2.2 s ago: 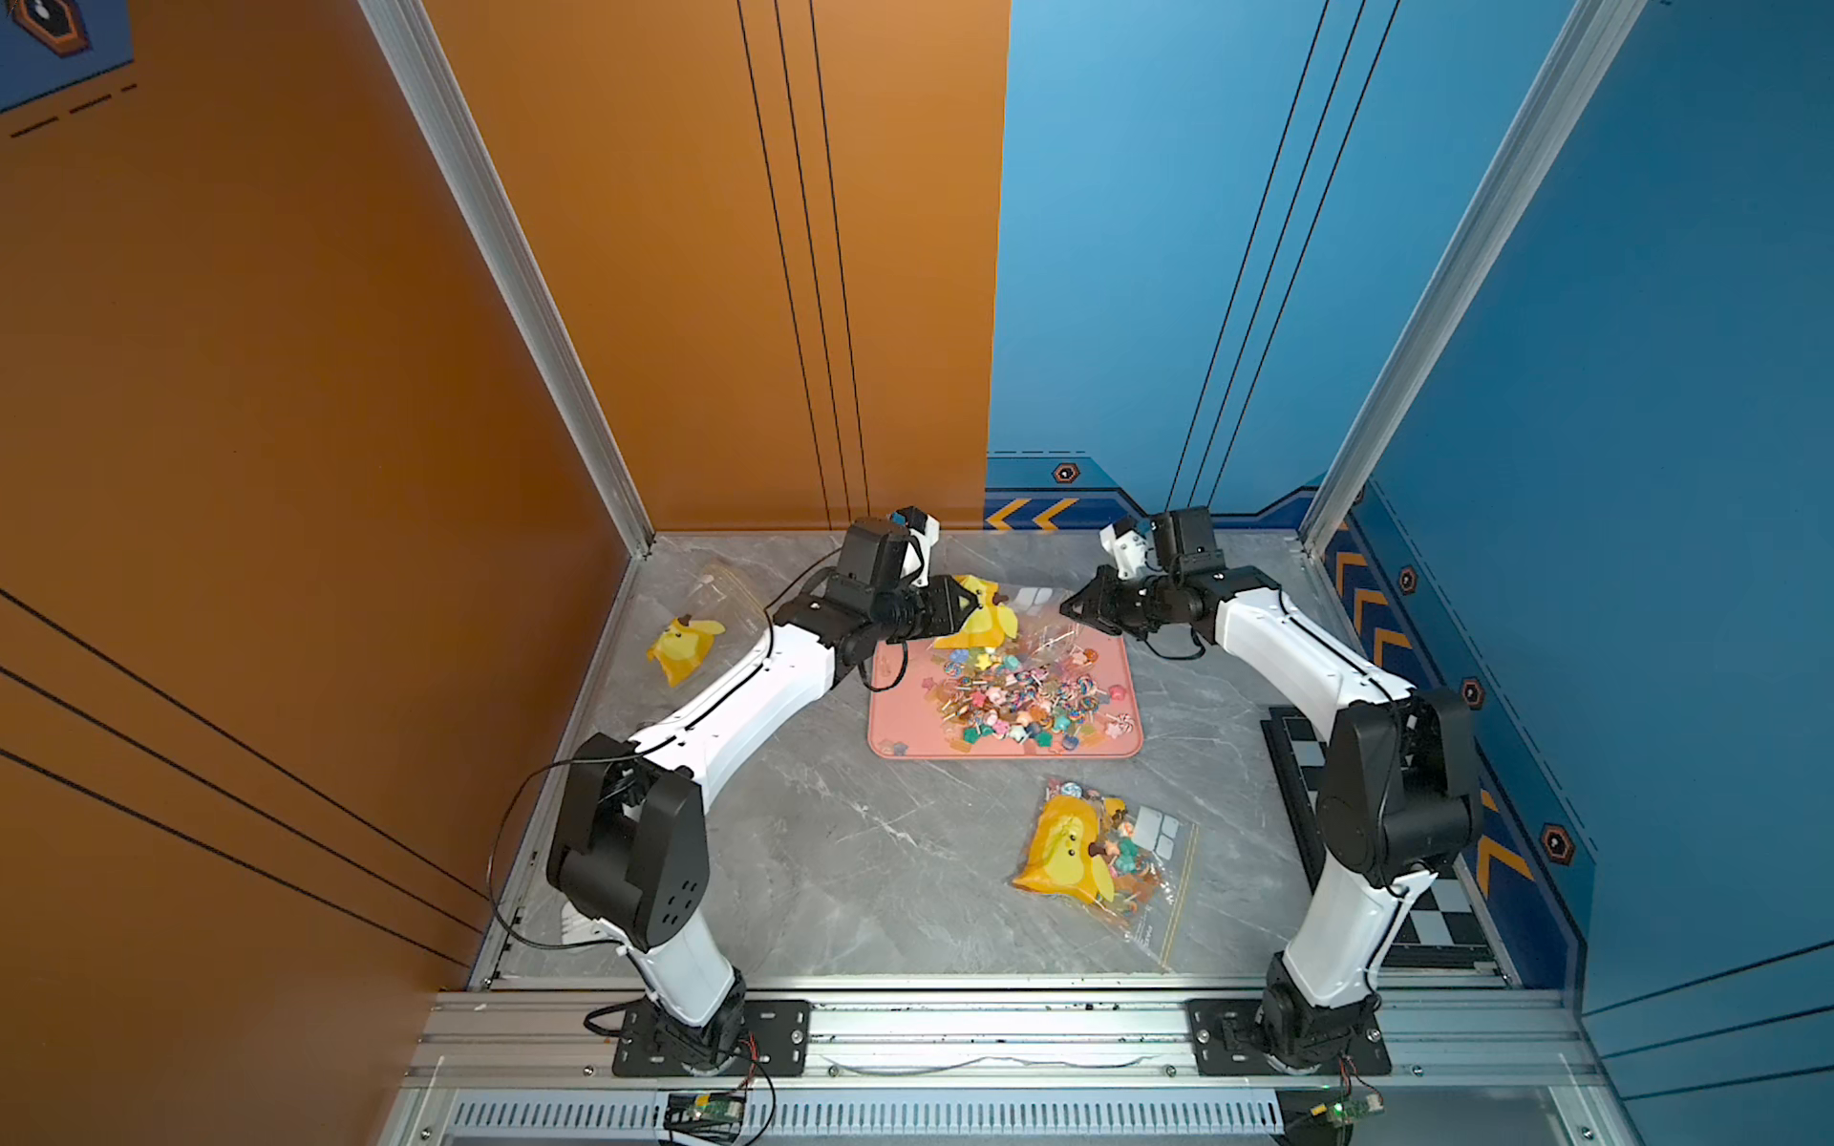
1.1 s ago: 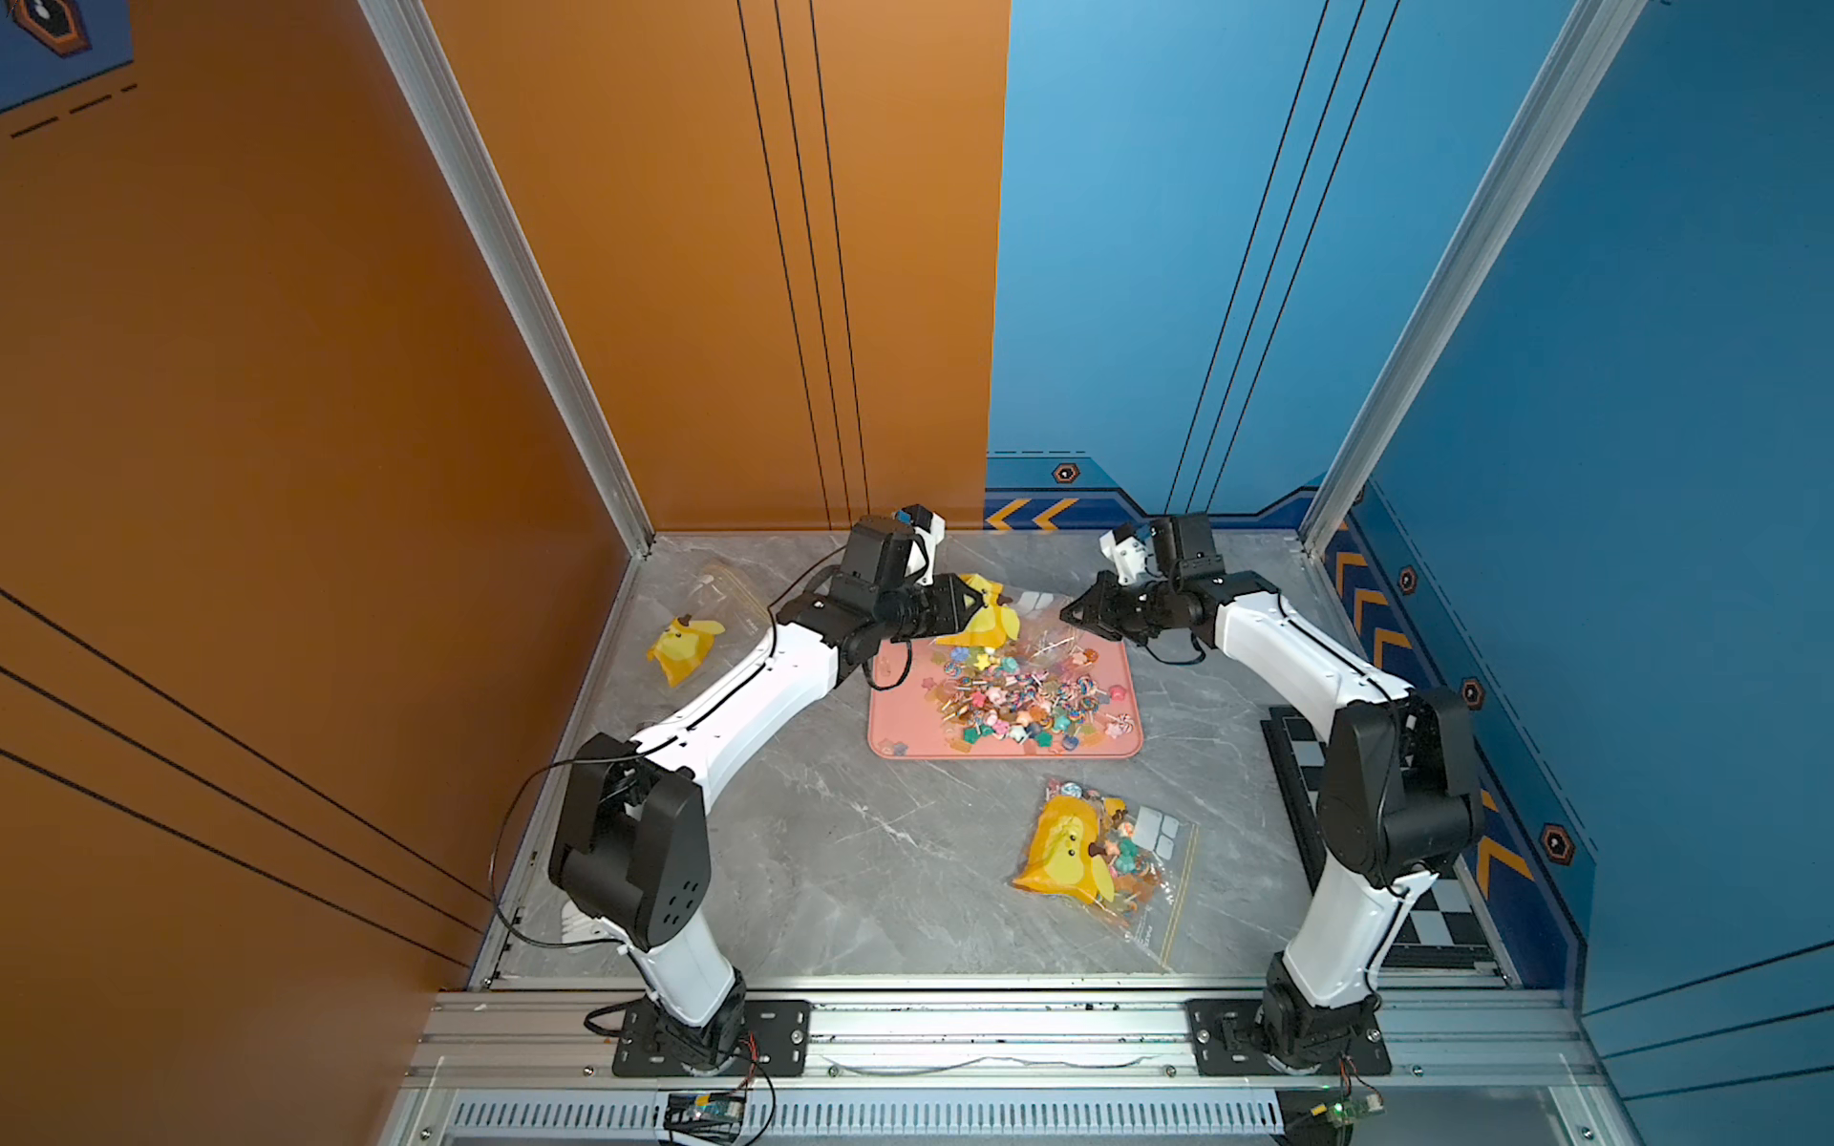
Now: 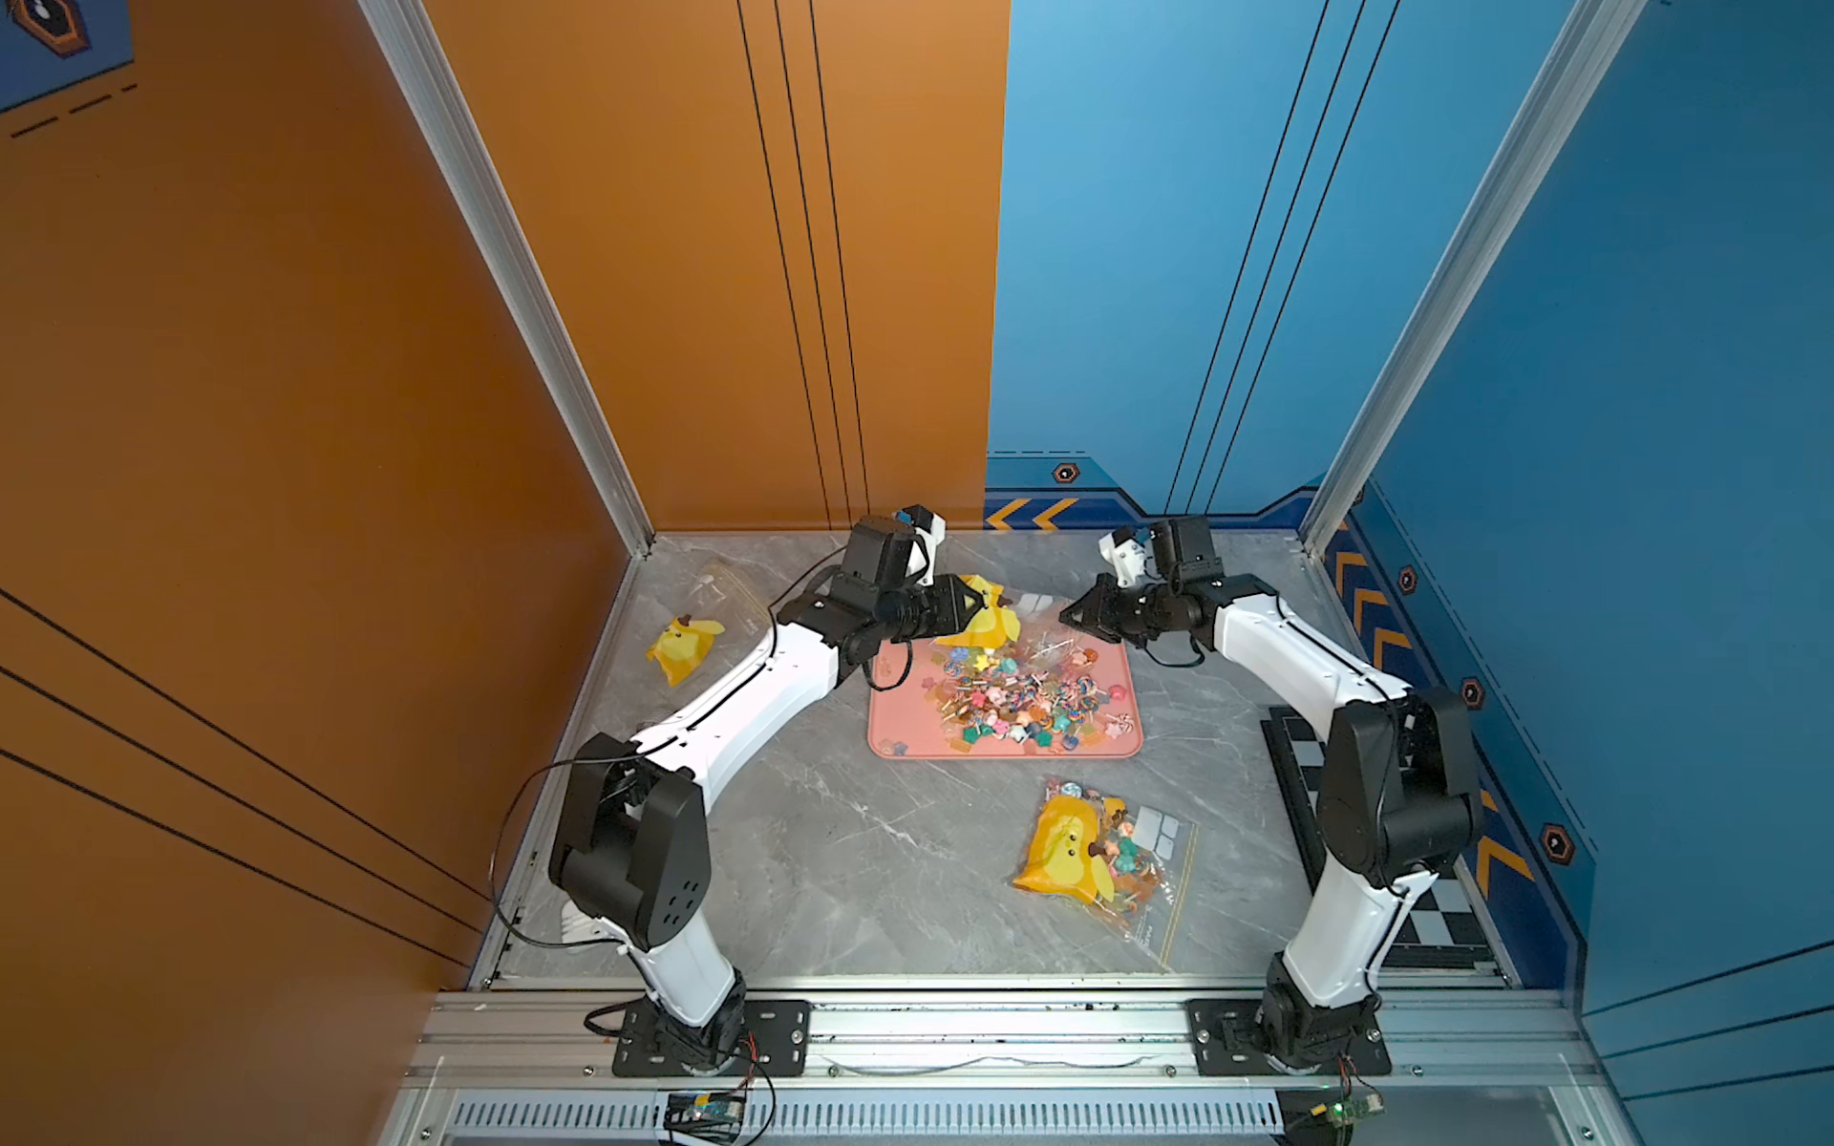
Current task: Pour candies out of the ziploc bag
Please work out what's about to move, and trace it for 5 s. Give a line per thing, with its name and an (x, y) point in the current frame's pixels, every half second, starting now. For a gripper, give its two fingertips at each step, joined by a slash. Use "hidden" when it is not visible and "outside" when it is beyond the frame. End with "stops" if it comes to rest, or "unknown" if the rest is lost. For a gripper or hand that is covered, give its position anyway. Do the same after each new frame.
ziploc bag with yellow print: (1014, 630) (1014, 630) (1013, 630) (1006, 627) (991, 625) (973, 625) (957, 627) (946, 644) (942, 666) stops
robot's left gripper: (967, 601)/(981, 600) (967, 601)/(980, 599) (966, 601)/(980, 599) (959, 593)/(972, 591) (942, 591)/(956, 589) (921, 593)/(935, 590) (905, 598)/(919, 595) (894, 604)/(907, 601) (883, 595)/(884, 594) (874, 599)/(875, 599) (859, 637)/(875, 632)
robot's right gripper: (1063, 617)/(1064, 617) (1063, 616)/(1064, 617) (1063, 616)/(1064, 617) (1051, 615)/(1053, 616) (1036, 617)/(1036, 618) (1017, 621)/(1018, 622) (1005, 625)/(1007, 626) (997, 631)/(998, 632) stops

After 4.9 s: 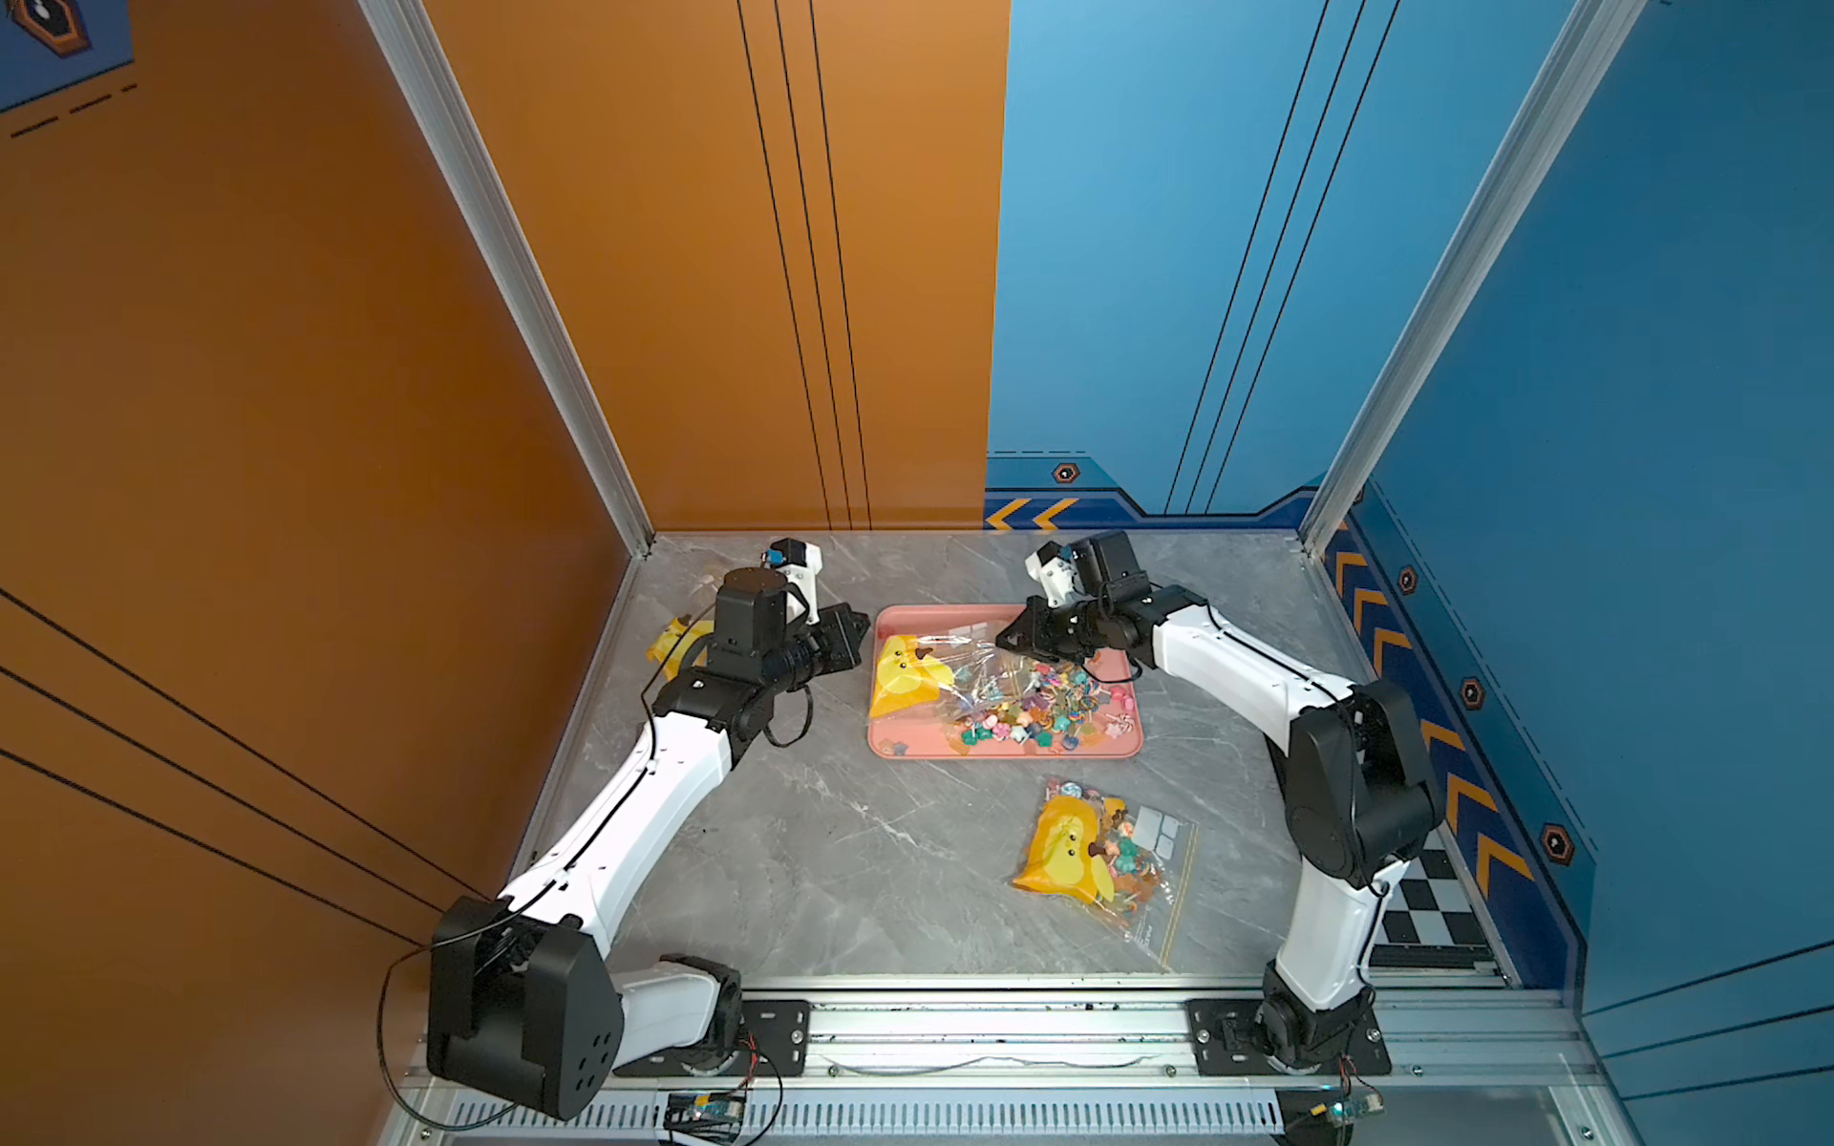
robot's left gripper: (866, 621)/(868, 621) (873, 673)/(901, 661) (906, 674)/(914, 670) (917, 665)/(917, 665) (917, 666)/(917, 665) (914, 660)/(915, 660) (911, 660)/(911, 660) (910, 656)/(910, 655) (909, 655)/(910, 655) (903, 653)/(904, 652) (889, 647)/(890, 646)

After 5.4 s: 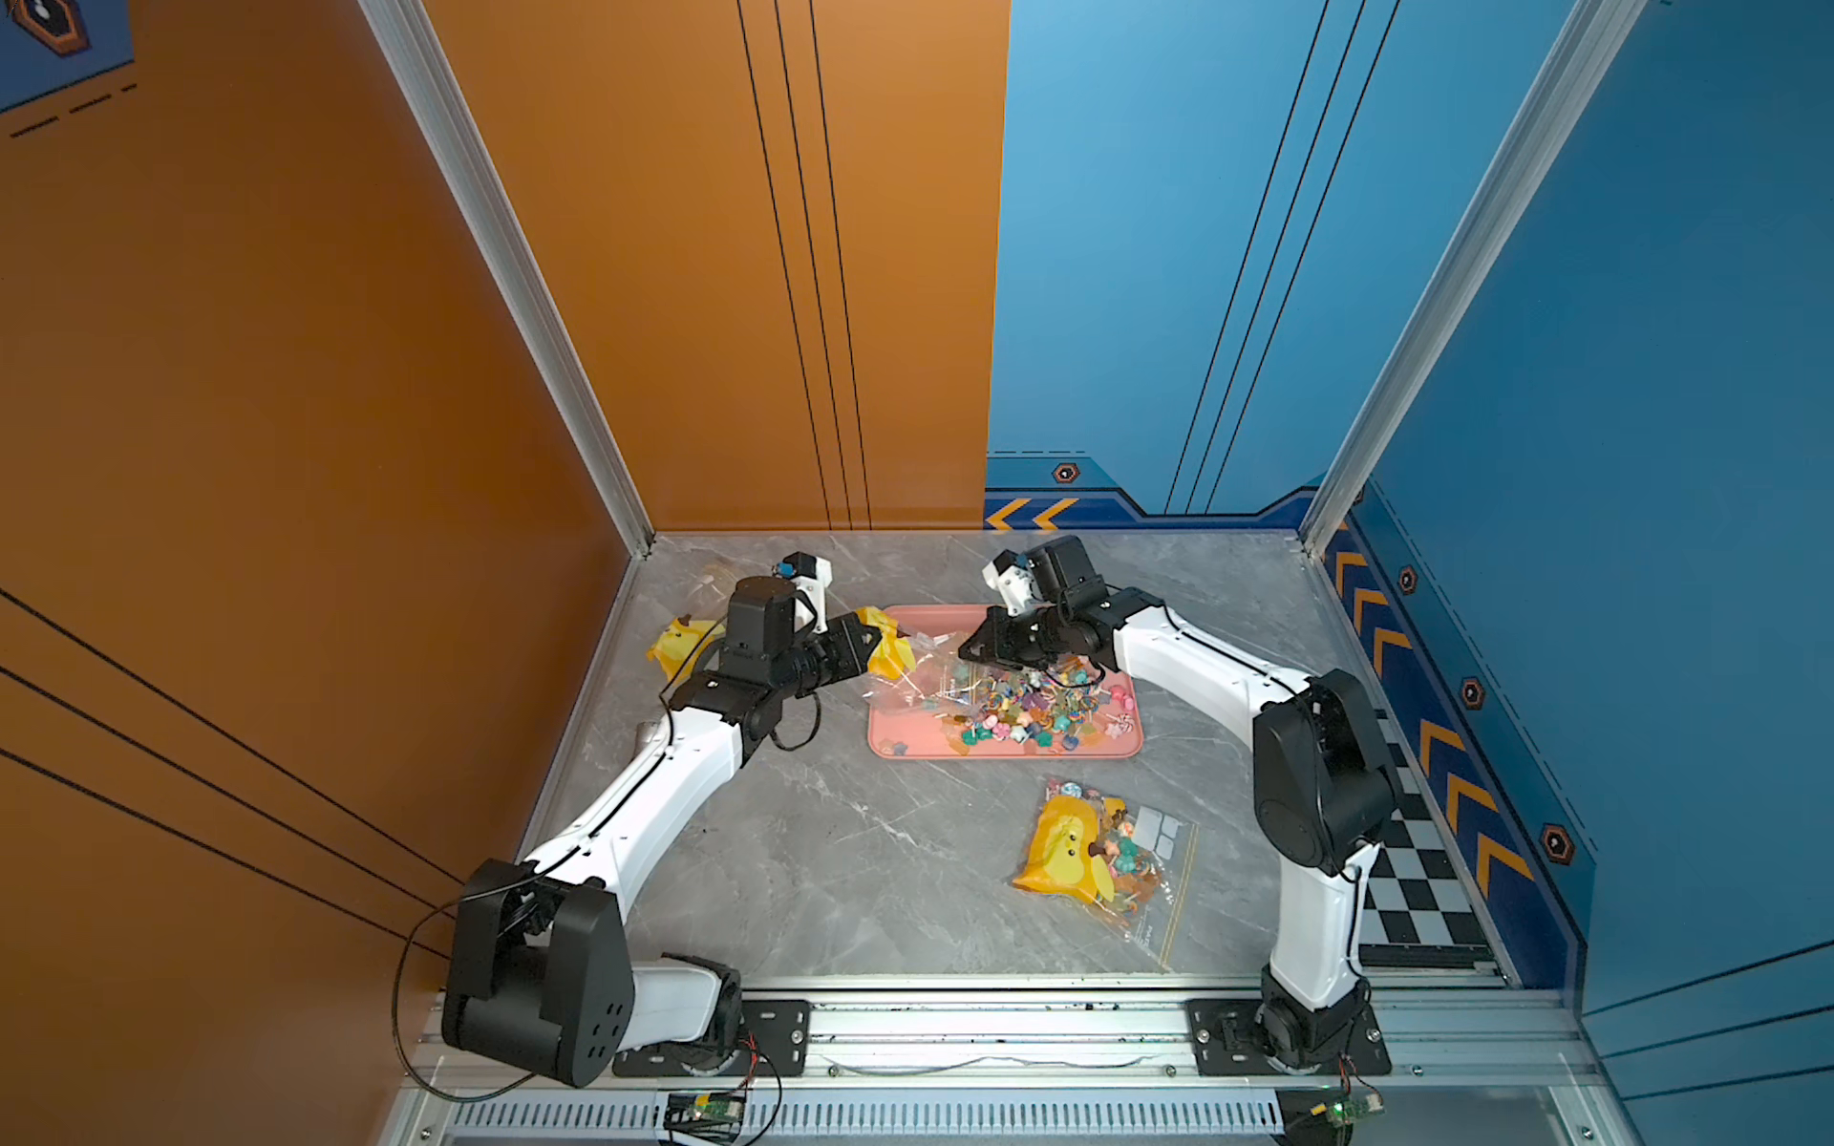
ziploc bag with yellow print: (914, 659) (909, 658) (903, 657) (900, 657) (900, 658) (898, 662) (895, 665) (866, 637) (819, 590) (782, 579) (752, 621)
robot's left gripper: (878, 635)/(879, 634) (873, 632)/(874, 632) (871, 623)/(872, 622) (868, 624)/(868, 624) (866, 624)/(867, 624) (861, 629)/(861, 629) (856, 634)/(857, 634) (837, 620)/(838, 620) (795, 598)/(795, 598) (750, 567)/(751, 567) (716, 631)/(716, 631)
robot's right gripper: (961, 652)/(962, 653) (950, 654)/(952, 654) (942, 653)/(943, 654) (940, 653)/(941, 653) (940, 652)/(941, 653) (937, 654)/(938, 655) (938, 655)/(939, 655) (935, 649)/(957, 654) (979, 647)/(1003, 650) (1000, 684)/(1026, 687) (1003, 726)/(1029, 730)

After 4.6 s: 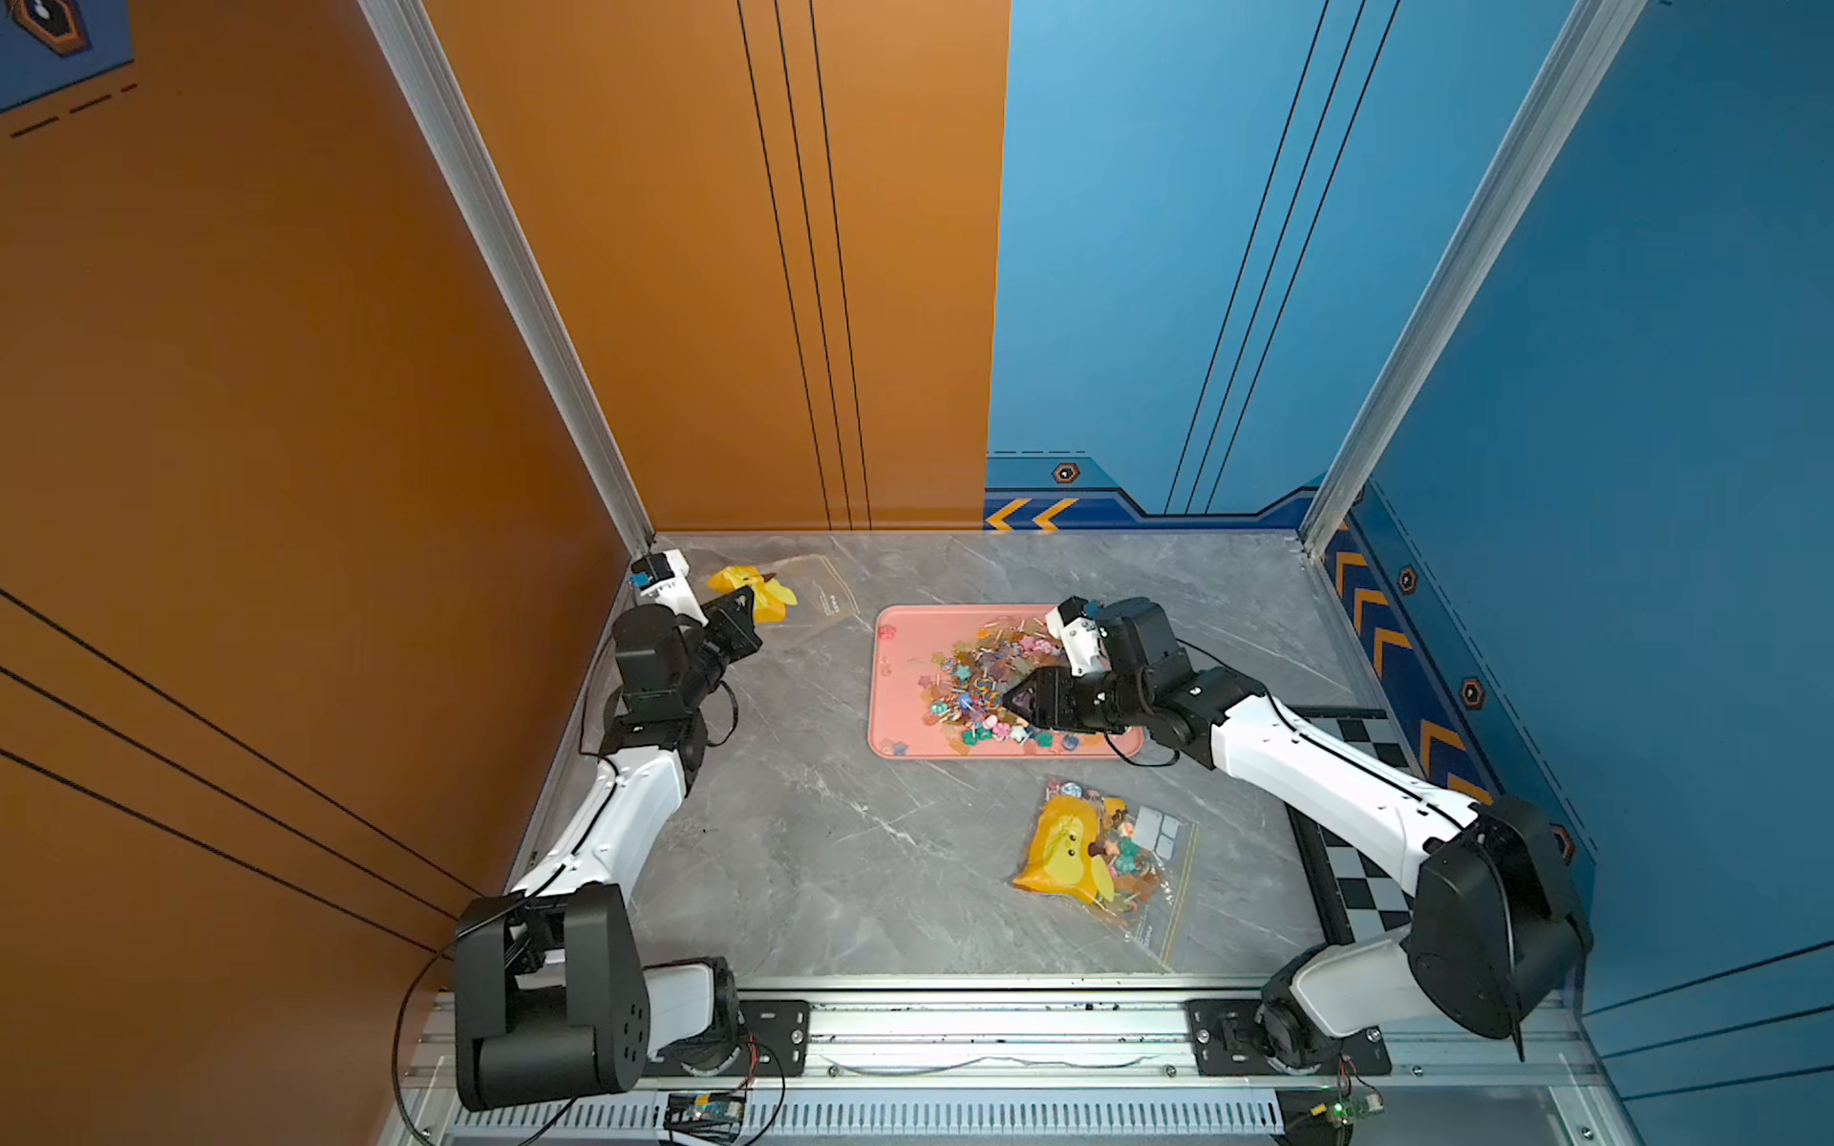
ziploc bag with yellow print: (779, 596) (745, 627) (742, 622) (748, 622) stops
robot's left gripper: (750, 590)/(750, 590) (712, 641)/(713, 640) (702, 642)/(702, 641) (707, 650)/(707, 650) (693, 646)/(712, 626) (718, 604)/(768, 579) (872, 653)/(938, 661) (975, 781)/(1038, 813) (1008, 808)/(1058, 832) (1025, 817)/(1056, 830) (1030, 818)/(1069, 835)
robot's right gripper: (1004, 700)/(1030, 704) (1005, 728)/(1030, 732) (1018, 727)/(1043, 731) (1026, 728)/(1051, 733) (1032, 721)/(1058, 726) (1076, 713)/(1112, 722) (1149, 769)/(1195, 791) (1188, 817)/(1236, 844) (1173, 854)/(1216, 875) (1159, 848)/(1189, 863) (1172, 847)/(1214, 872)

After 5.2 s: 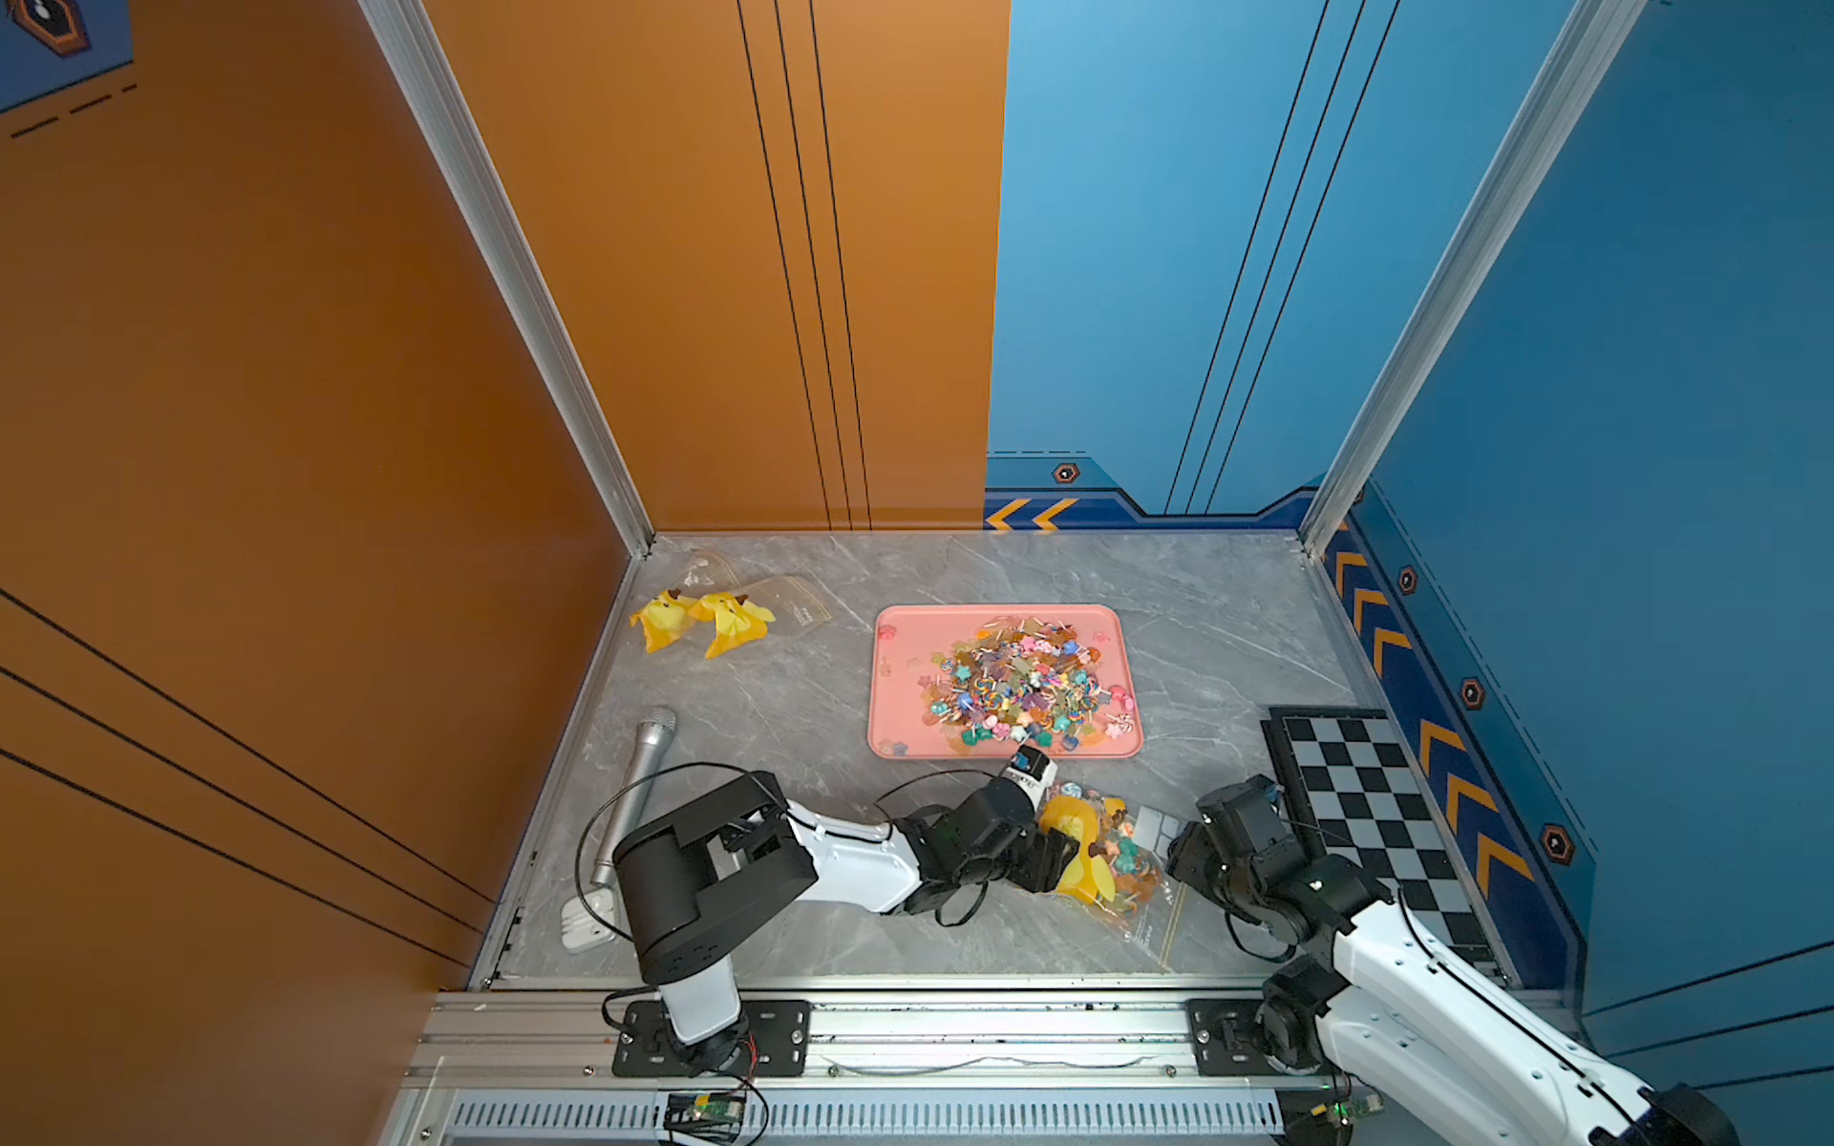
yellow duck ziploc candy bag: (1112, 859) (1106, 857) (1061, 845) (1028, 841) stops
robot's left gripper: (1040, 831)/(1078, 850) (1064, 836)/(1073, 840) (1026, 828)/(1029, 829) (966, 814)/(978, 819) (987, 803)/(1010, 814) (1072, 832)/(1105, 858) (1099, 858)/(1127, 883) (1094, 862)/(1101, 868) (1069, 844)/(1079, 853) (1057, 822)/(1077, 837) (1053, 809)/(1084, 829)
robot's right gripper: (1171, 849)/(1213, 874) (1144, 833)/(1172, 848) (1110, 829)/(1134, 838) (1070, 803)/(1094, 811) (1111, 793)/(1135, 802) (1141, 807)/(1168, 820) (1160, 808)/(1187, 823) (1162, 810)/(1187, 825) (1130, 827)/(1156, 839) (1113, 824)/(1151, 840) (1109, 812)/(1146, 828)

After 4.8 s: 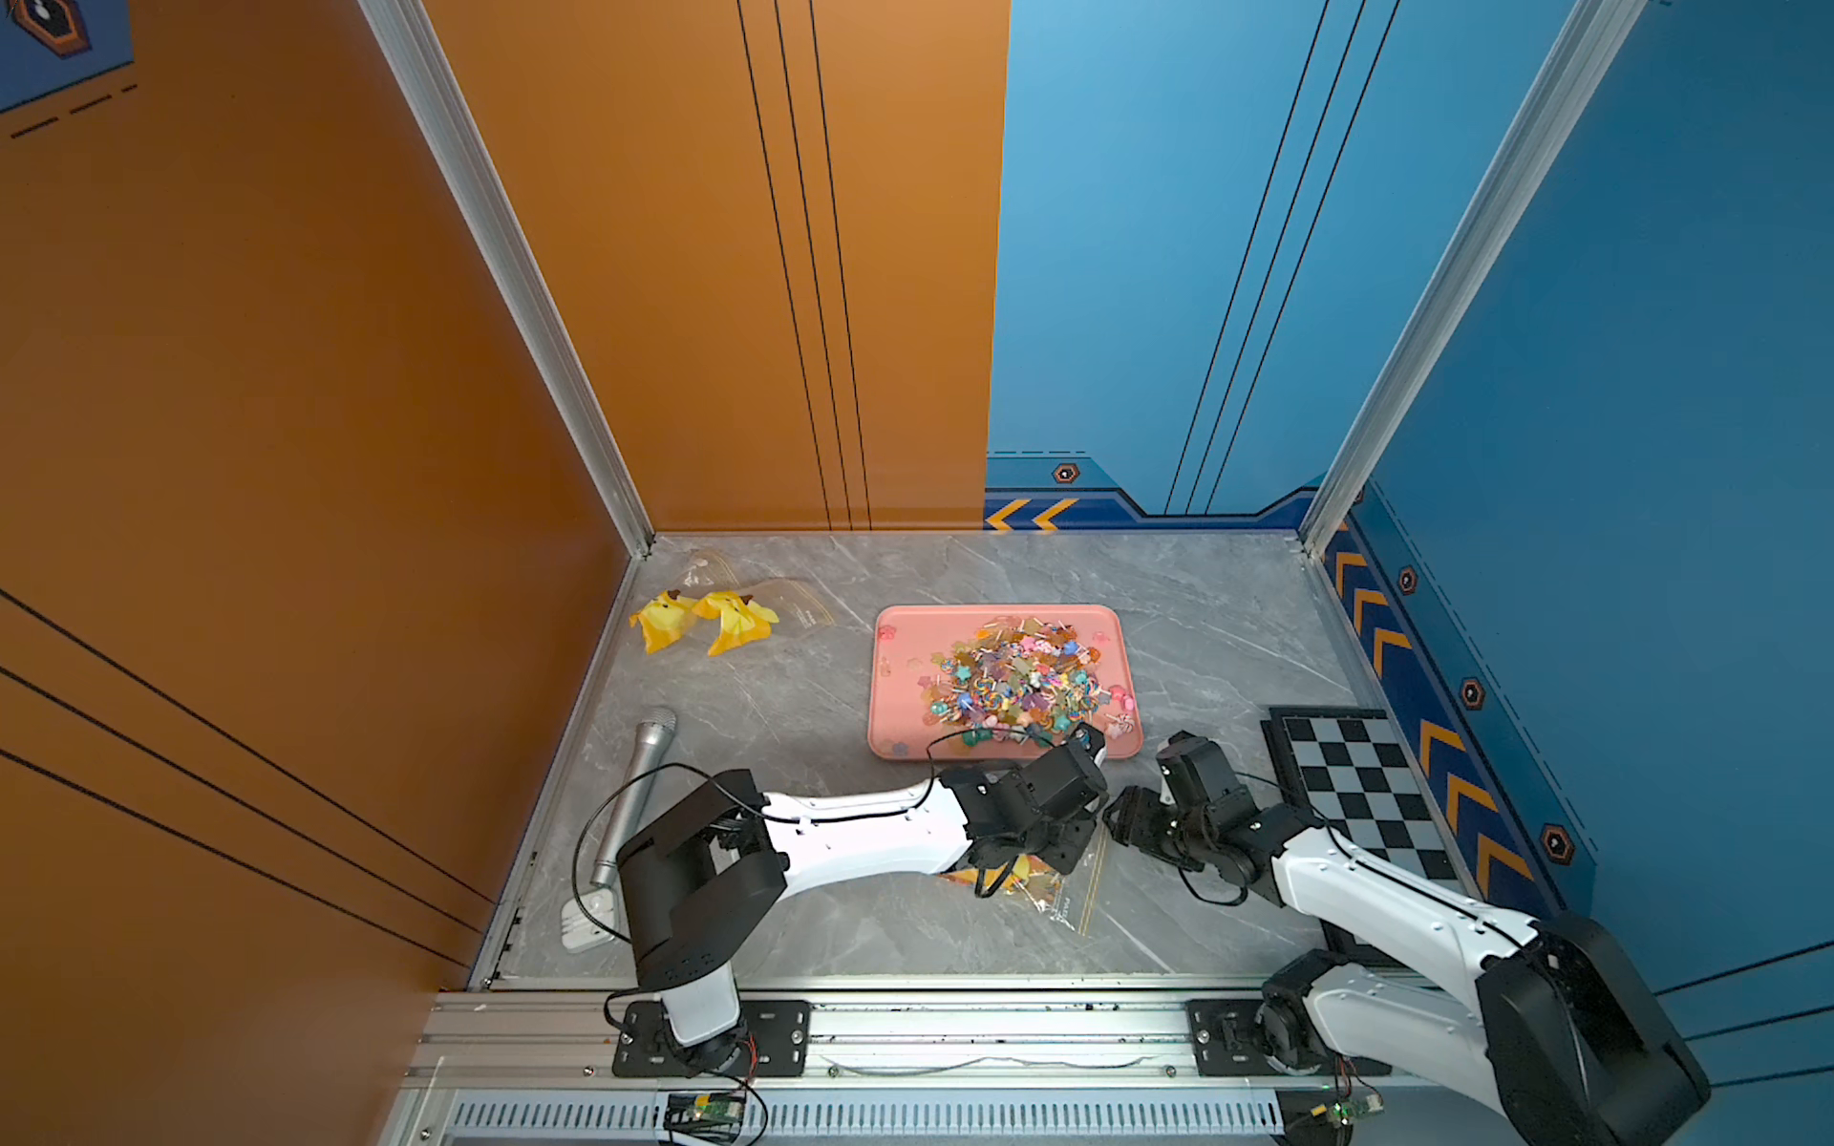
robot's left gripper: (1058, 811)/(1086, 830) (1046, 813)/(1078, 834) (1050, 830)/(1086, 857) (1058, 827)/(1098, 857) (1070, 831)/(1111, 861) (1080, 838)/(1103, 854) (1091, 848)/(1092, 848) stops
robot's right gripper: (1105, 816)/(1143, 832) (1101, 808)/(1135, 823) (1095, 814)/(1099, 816) (1094, 809)/(1097, 811) (1092, 809)/(1095, 811) (1092, 809)/(1095, 810) (1093, 810)/(1096, 812) (1096, 790)/(1113, 798) (1109, 823)/(1125, 830) (1097, 821)/(1111, 828) (1095, 823)/(1105, 828)

